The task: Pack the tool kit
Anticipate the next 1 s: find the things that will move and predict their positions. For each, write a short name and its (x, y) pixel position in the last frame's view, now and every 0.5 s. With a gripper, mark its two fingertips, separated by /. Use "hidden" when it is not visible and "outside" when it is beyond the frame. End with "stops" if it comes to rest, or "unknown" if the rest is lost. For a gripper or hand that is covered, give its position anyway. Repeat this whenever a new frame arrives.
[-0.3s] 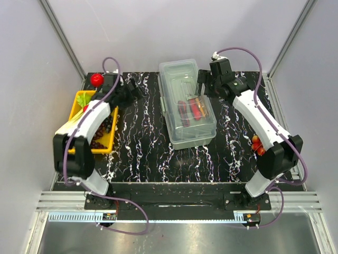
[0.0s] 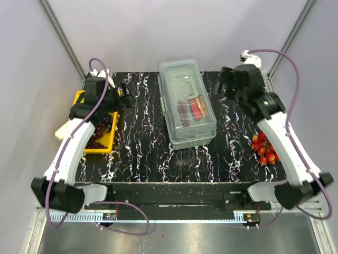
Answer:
robot's left gripper: (118, 105)/(135, 100) (94, 120)/(115, 114) (89, 125)/(110, 119)
robot's right gripper: (218, 86)/(238, 91) (256, 113)/(278, 122) (269, 115)/(292, 126)

